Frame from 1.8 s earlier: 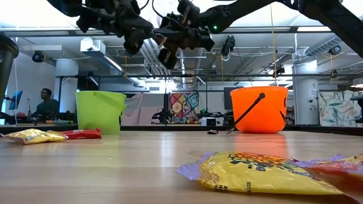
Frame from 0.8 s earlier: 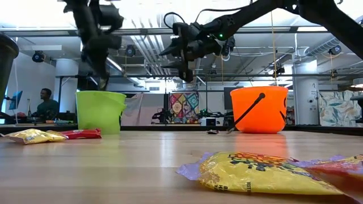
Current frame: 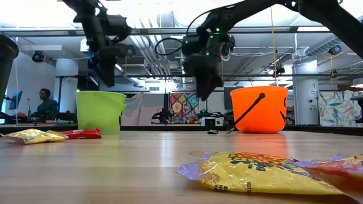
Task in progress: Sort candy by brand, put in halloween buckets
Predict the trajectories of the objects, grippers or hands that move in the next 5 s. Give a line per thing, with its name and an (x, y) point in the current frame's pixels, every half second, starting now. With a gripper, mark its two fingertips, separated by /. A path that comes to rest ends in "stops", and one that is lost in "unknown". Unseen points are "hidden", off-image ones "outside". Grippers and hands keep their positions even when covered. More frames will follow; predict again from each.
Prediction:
small brown chocolate bar: (213, 132) (213, 132) (198, 133) (186, 134) (186, 134) (186, 134) (186, 134) (184, 134) (183, 134) (179, 135) (193, 137)
robot's left gripper: (109, 86)/(111, 85) (124, 43)/(127, 41) (122, 40)/(125, 37) (122, 48)/(125, 44) (123, 42)/(125, 38) (123, 33)/(124, 28) (121, 19)/(123, 13) (121, 26)/(123, 21) (137, 36)/(137, 30) (159, 33)/(159, 32) (153, 26)/(153, 26)
robot's right gripper: (199, 98)/(203, 101) (214, 126)/(214, 126) (196, 127)/(196, 127) (191, 114)/(191, 114) (196, 122)/(197, 122) (184, 128)/(194, 130) (191, 141)/(195, 142) (188, 118)/(188, 118) (204, 96)/(204, 96) (181, 124)/(182, 124) (188, 133)/(188, 133)

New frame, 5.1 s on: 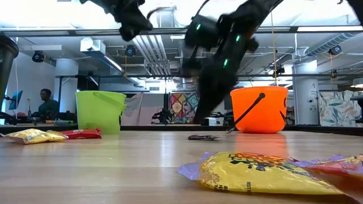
small brown chocolate bar: (203, 138) (203, 138) (203, 138) (204, 137) (205, 137) (206, 136) (205, 134) (202, 133) (202, 134) (201, 132) (197, 123)
robot's left gripper: (151, 27)/(151, 27) (170, 60)/(170, 60) (187, 122)/(187, 122) (190, 139)/(190, 139) (192, 138)/(192, 138) (194, 137)/(194, 137) (189, 142)/(189, 142) (184, 146)/(184, 146) (185, 146)/(185, 146) (185, 146)/(185, 146) (182, 127)/(182, 127)
robot's right gripper: (196, 124)/(196, 124) (249, 86)/(249, 86) (245, 121)/(251, 126) (218, 132)/(233, 147) (217, 135)/(227, 145) (218, 144)/(218, 145) (236, 134)/(236, 134) (211, 121)/(224, 134) (199, 119)/(214, 135) (201, 129)/(209, 137) (205, 127)/(206, 128)

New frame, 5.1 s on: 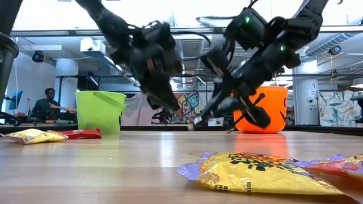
small brown chocolate bar: (196, 121) (172, 31) (153, 20) (144, 15) (143, 13) (143, 11) (153, 11) (161, 12) (149, 37) hidden hidden
robot's left gripper: (179, 112)/(179, 112) (161, 34)/(159, 26) (166, 22)/(163, 5) (161, 14)/(160, 9) (161, 12)/(160, 7) (160, 9)/(159, 4) (156, 12)/(156, 11) (156, 14)/(156, 14) (149, 35)/(149, 34) (92, 83)/(92, 82) (96, 85)/(98, 81)
robot's right gripper: (205, 119)/(206, 120) (181, 31)/(182, 32) (161, 13)/(161, 14) (156, 11)/(157, 12) (156, 11)/(157, 13) (157, 11)/(158, 13) (157, 12)/(159, 17) (157, 12)/(163, 27) (161, 18)/(171, 36) (166, 29)/(177, 45) (179, 39)/(191, 58)

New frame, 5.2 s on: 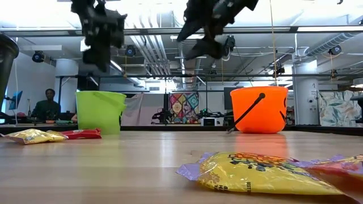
red KitKat bar: (80, 134) (80, 134) (80, 134) (83, 133) (105, 120) (137, 73) (148, 30) (148, 10) (149, 10) hidden hidden
robot's left gripper: (104, 72)/(107, 64) (97, 28)/(102, 17) (94, 23)/(99, 13) (95, 23)/(99, 13) (96, 23)/(98, 13) (105, 23)/(102, 8) (123, 33)/(119, 17) (147, 13)/outside (150, 7)/(149, 4) (149, 5)/(148, 4) outside
robot's right gripper: (180, 41)/(188, 58) (129, 74)/(133, 82) (81, 103)/(91, 106) (87, 142)/(95, 141) (102, 130)/(104, 130) (145, 75)/(146, 76) (163, 26)/(164, 28) (153, 16)/(154, 18) (153, 13)/(154, 15) (152, 12)/(154, 14) (162, 15)/(166, 23)

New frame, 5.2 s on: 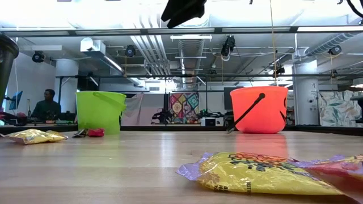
yellow Sour Patch packet: (258, 173) (258, 173) (258, 173) (256, 173) (235, 169) (200, 137) (216, 73) (254, 76) hidden hidden hidden
robot's left gripper: outside outside (15, 10)/outside outside outside outside outside outside (111, 21)/(114, 14) (100, 64)/(109, 60) (94, 95)/(109, 96)
robot's right gripper: (165, 19)/(170, 27) (169, 21)/(177, 38) outside/(226, 14) (256, 65)/(251, 96) (247, 175)/(245, 171) (202, 149)/(203, 150) (195, 49)/(196, 49) (256, 74)/(257, 73) (249, 81)/(257, 79) (224, 77)/(233, 78) (224, 77)/(232, 78)

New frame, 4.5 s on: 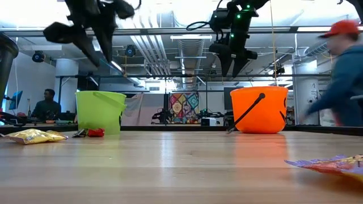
red KitKat bar: (96, 133) (96, 133) (96, 133) (101, 121) (105, 109) (110, 97) hidden hidden hidden hidden hidden
robot's left gripper: (100, 64)/(109, 60) (94, 95)/(109, 96) (93, 116)/(107, 120) (95, 129)/(107, 131) (96, 134)/(102, 135) (107, 102)/(108, 102) outside outside outside outside outside
robot's right gripper: (224, 77)/(233, 78) (224, 77)/(232, 78) (225, 77)/(232, 77) (225, 77)/(232, 77) (225, 77)/(232, 77) (225, 77)/(232, 77) (223, 76)/(230, 78) (206, 62)/(214, 68) (166, 33)/(174, 48) (93, 73)/(104, 87) (47, 109)/(63, 117)

